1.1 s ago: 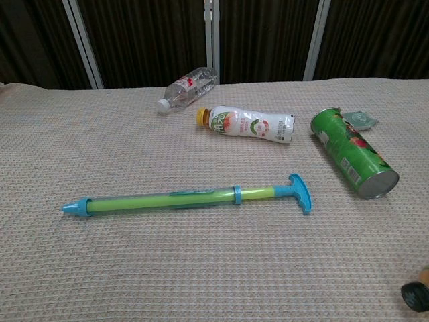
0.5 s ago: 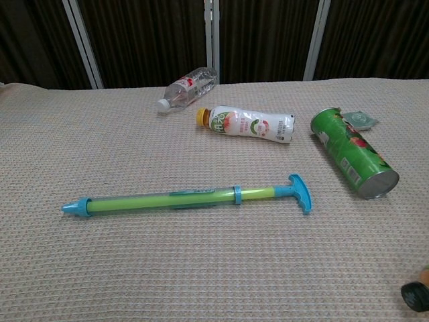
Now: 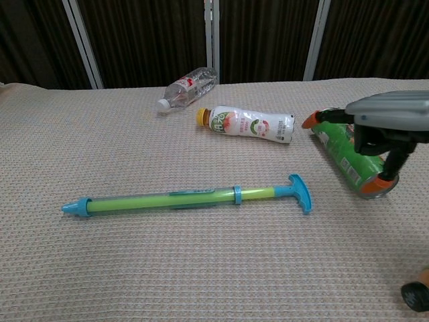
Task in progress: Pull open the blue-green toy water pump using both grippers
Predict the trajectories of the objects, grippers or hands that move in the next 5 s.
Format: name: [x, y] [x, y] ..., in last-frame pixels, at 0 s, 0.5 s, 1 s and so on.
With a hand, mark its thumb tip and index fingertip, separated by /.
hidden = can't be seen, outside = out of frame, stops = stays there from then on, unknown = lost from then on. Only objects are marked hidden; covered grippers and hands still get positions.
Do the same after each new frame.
blue-green toy water pump: [189, 199] [189, 199] [189, 199] [188, 203] [190, 208] [198, 206] [197, 205] [199, 203] [202, 201] [202, 191] [201, 178]
left robot hand: outside outside outside outside outside [82, 210]/[112, 159] [113, 227]/[138, 183] [127, 232]/[148, 198] [131, 231]/[144, 204] [129, 221]/[137, 199] [124, 207]/[131, 187]
right robot hand: [362, 190]/[304, 127] [289, 200]/[265, 173] [282, 199]/[269, 183] [287, 199]/[278, 186] [289, 198]/[284, 187] [297, 195]/[293, 184] [297, 192]/[293, 182] [299, 189]/[295, 179] [302, 184]/[298, 174] [305, 174]/[302, 164] [310, 160]/[307, 150]

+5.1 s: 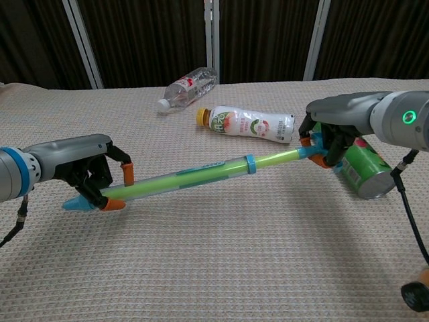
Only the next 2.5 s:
blue-green toy water pump: [201, 175] [199, 160] [198, 144] [191, 132] [191, 131] [216, 147]
left robot hand: [123, 205]/[129, 184] [93, 193]/[99, 176] [60, 183]/[66, 169] [33, 175]/[38, 161] [31, 174]/[36, 161] [14, 168]/[36, 119]
right robot hand: [310, 157]/[308, 148] [326, 143]/[323, 132] [349, 122]/[346, 110] [369, 105]/[366, 95] [373, 105]/[369, 93] [391, 138]/[355, 78]

